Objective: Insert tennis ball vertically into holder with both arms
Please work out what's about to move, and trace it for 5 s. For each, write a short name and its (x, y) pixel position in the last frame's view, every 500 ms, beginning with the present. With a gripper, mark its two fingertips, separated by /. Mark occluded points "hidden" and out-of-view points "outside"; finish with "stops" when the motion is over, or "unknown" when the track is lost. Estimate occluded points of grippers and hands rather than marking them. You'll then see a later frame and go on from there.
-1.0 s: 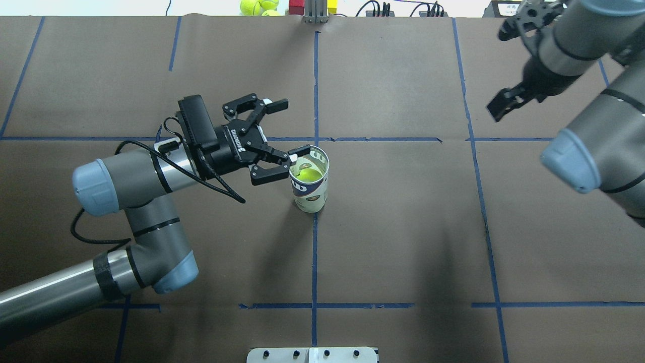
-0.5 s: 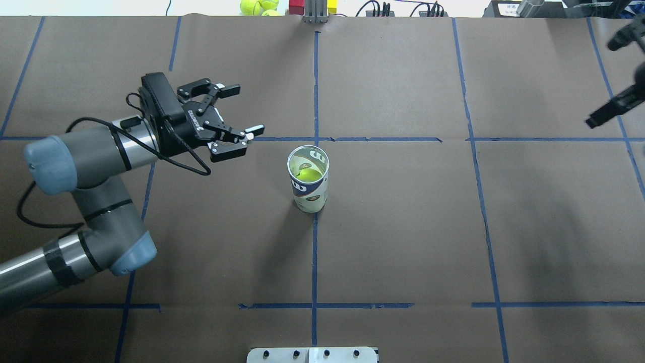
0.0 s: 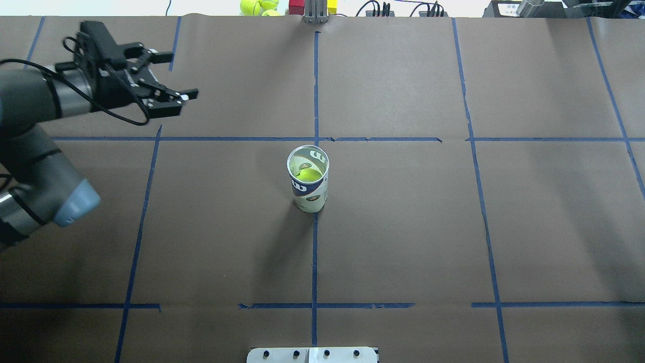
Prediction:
robot's left gripper: (175, 60)/(198, 94) (91, 42)/(120, 71) (2, 60)/(37, 77) outside outside outside outside outside outside stops

